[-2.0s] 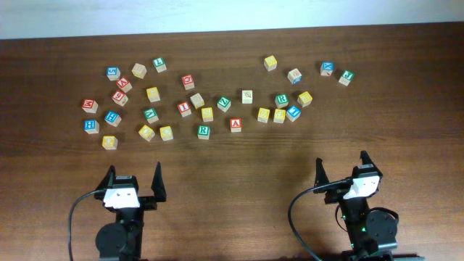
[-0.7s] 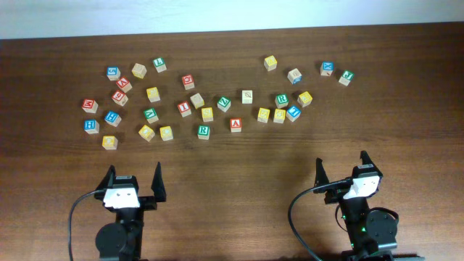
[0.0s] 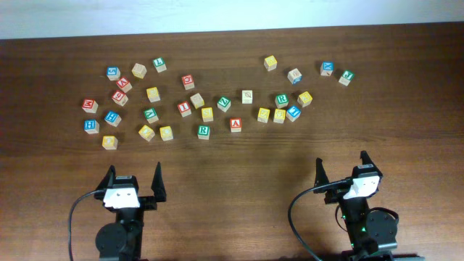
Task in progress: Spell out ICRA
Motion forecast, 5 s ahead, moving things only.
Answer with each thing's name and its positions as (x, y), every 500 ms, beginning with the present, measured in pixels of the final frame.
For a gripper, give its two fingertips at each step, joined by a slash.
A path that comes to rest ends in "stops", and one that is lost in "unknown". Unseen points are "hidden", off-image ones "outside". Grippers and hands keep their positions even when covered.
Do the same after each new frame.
robot's left gripper: (115, 167)/(155, 165) (115, 167)/(155, 165) (143, 159)/(180, 171) (142, 150)/(182, 173) (152, 140)/(185, 141) (158, 143)/(198, 140) (143, 131)/(182, 124) (160, 106)/(189, 91) (170, 116)/(190, 106) (173, 111)/(189, 103) (176, 113)/(187, 108)

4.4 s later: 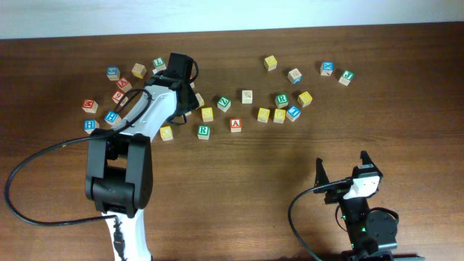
red letter I block: (184, 109) hidden hidden hidden hidden hidden hidden (183, 147) hidden hidden hidden
robot's left gripper: (173, 111)/(189, 103) (176, 114)/(188, 108) (178, 113)/(185, 109) (175, 125)/(186, 121) (175, 123)/(191, 107) (174, 122)/(184, 111) (174, 121)/(178, 117) (178, 144)/(184, 140) (199, 178)/(205, 177) (187, 168)/(194, 168) (187, 167)/(195, 167)

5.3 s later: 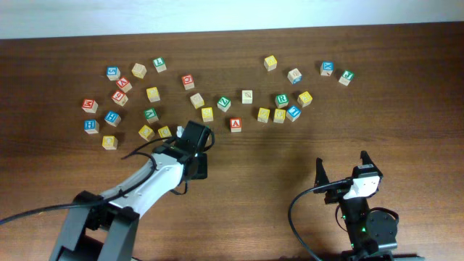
yellow letter C block: (165, 133) (165, 133) (165, 133) hidden hidden hidden hidden hidden (169, 134) (203, 152) hidden
robot's left gripper: (183, 169)/(198, 169) (133, 125)/(170, 109) (117, 143)/(150, 120) (147, 150)/(180, 136) (144, 147)/(177, 133) (153, 149)/(179, 139) (157, 139)/(176, 131) (161, 134)/(174, 128) (164, 136)/(171, 134) (201, 153)/(208, 151) (205, 166)/(211, 165)

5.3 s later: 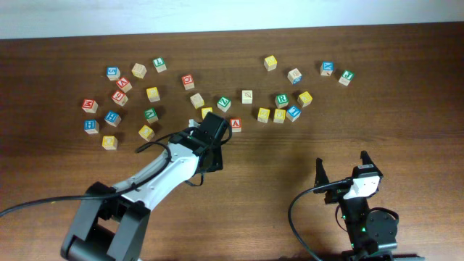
green letter R block: hidden hidden hidden hidden (204, 132) (204, 132) (204, 132) (207, 134) (220, 146) (225, 164) (224, 166)
robot's left gripper: (202, 163)/(209, 162) (199, 163)/(205, 163) (200, 164)/(209, 164) (203, 147)/(215, 146) (194, 116)/(214, 117) (198, 127)/(213, 129) (198, 128)/(211, 130) (202, 132)/(209, 134) (228, 153)/(234, 153) (220, 162)/(227, 163) (217, 167)/(228, 167)

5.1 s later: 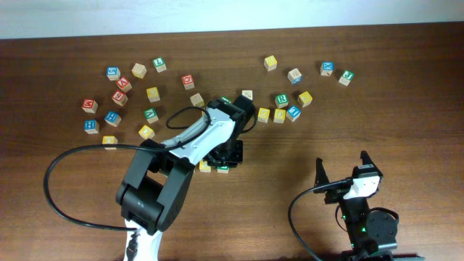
red letter A block: hidden (236, 125) (236, 125) (236, 125) (236, 125) (236, 125) hidden hidden (246, 128) (251, 133) (259, 142)
robot's left gripper: (217, 167)/(228, 167) (182, 111)/(211, 105) (86, 130)/(116, 107) (83, 132)/(112, 107) stops
robot's right gripper: (319, 159)/(356, 154) (319, 159)/(356, 154) (300, 168)/(329, 153) (321, 162)/(354, 128) (227, 115)/(257, 104) (222, 126)/(244, 123) (223, 128)/(244, 125) (223, 126)/(240, 123) (233, 126)/(241, 125) (250, 149)/(260, 147) (286, 135)/(302, 136)

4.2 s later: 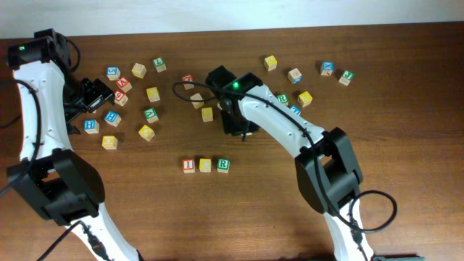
red letter A block: (246, 128) (254, 137) (262, 145) (268, 153) stops
robot's right gripper: (241, 131)/(249, 129) (252, 155)/(266, 152) (276, 147)/(276, 147) (267, 152)/(267, 152) (265, 151)/(265, 151) (265, 147)/(265, 147) (264, 149)/(264, 149) (262, 150)/(263, 150) (255, 155)/(255, 155) (266, 138)/(289, 139) (259, 151)/(274, 152)

